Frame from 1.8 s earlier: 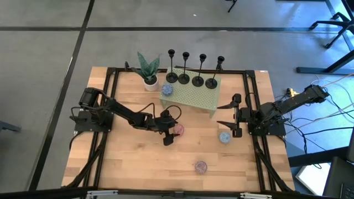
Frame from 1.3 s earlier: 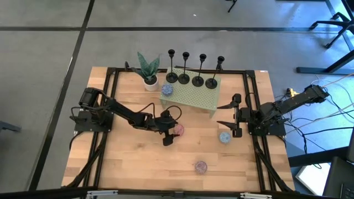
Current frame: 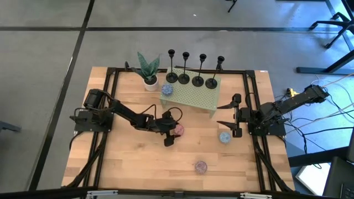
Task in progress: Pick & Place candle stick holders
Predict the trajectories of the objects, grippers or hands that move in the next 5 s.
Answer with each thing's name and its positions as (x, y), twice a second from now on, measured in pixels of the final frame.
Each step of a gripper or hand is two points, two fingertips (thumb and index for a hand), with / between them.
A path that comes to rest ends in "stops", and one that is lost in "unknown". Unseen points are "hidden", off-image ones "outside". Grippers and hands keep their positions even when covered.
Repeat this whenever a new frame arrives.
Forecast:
pink patterned candle tin: (179, 130) (180, 131) (187, 130) (189, 126) (187, 115) (183, 102) (181, 94) stops
robot's left gripper: (180, 125)/(181, 136) (180, 125)/(181, 135) (188, 125)/(189, 135) (191, 121)/(192, 132) (186, 108)/(189, 119) (182, 94)/(187, 104) (180, 88)/(185, 98) stops

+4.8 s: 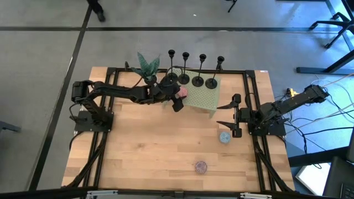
human hand: outside outside outside (186, 4)/(184, 7) (216, 12)/(214, 15) (258, 31)/(255, 34) (314, 50)/(310, 54) outside outside outside outside
robot's left gripper: (181, 87)/(186, 96) (181, 86)/(185, 96) (181, 87)/(185, 97) (181, 87)/(185, 97) (181, 87)/(185, 97) (180, 86)/(185, 96) (181, 83)/(186, 95) (186, 86)/(190, 100) (176, 94)/(179, 110) (162, 104)/(163, 120) (162, 111)/(165, 125)

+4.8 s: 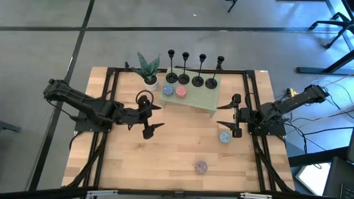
robot's right gripper: (217, 121)/(217, 109) (217, 121)/(217, 109) (217, 121)/(217, 109) (217, 122)/(217, 109) (219, 139)/(214, 126) (220, 155)/(215, 144) (221, 160)/(216, 150) (221, 159)/(216, 149) (223, 157)/(219, 147) stops

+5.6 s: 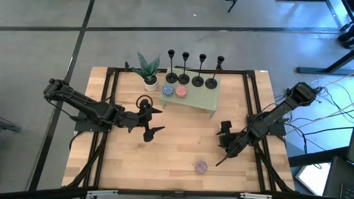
light blue candle tin: hidden hidden hidden hidden hidden hidden (225, 137) (220, 128) (211, 114) (203, 99) (199, 96)
robot's right gripper: (218, 145)/(216, 134) (221, 142)/(220, 132) (216, 141)/(216, 131) (214, 139)/(215, 127) (223, 140)/(225, 128) (224, 143)/(227, 131) (224, 142)/(226, 133) (214, 140)/(218, 130) (200, 118)/(206, 109) (197, 101)/(204, 94) (192, 97)/(200, 91)

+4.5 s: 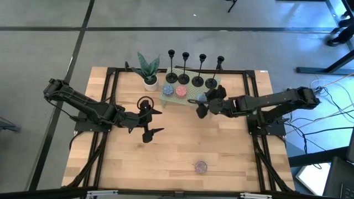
robot's right gripper: (197, 101)/(204, 94) (192, 97)/(200, 91) (190, 99)/(198, 92) (191, 98)/(199, 90) (189, 114)/(192, 102) (197, 137)/(198, 124) (203, 166)/(199, 152) (203, 173)/(200, 160) (203, 174)/(200, 161) (201, 172)/(199, 160) (201, 172)/(199, 160)

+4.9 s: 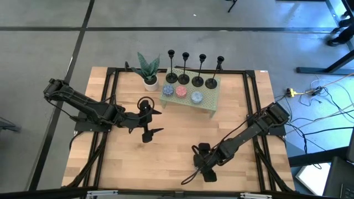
robot's right gripper: (201, 172)/(199, 160) (200, 171)/(199, 159) (208, 161)/(208, 150) (209, 132)/(211, 120) (208, 103)/(215, 94) stops

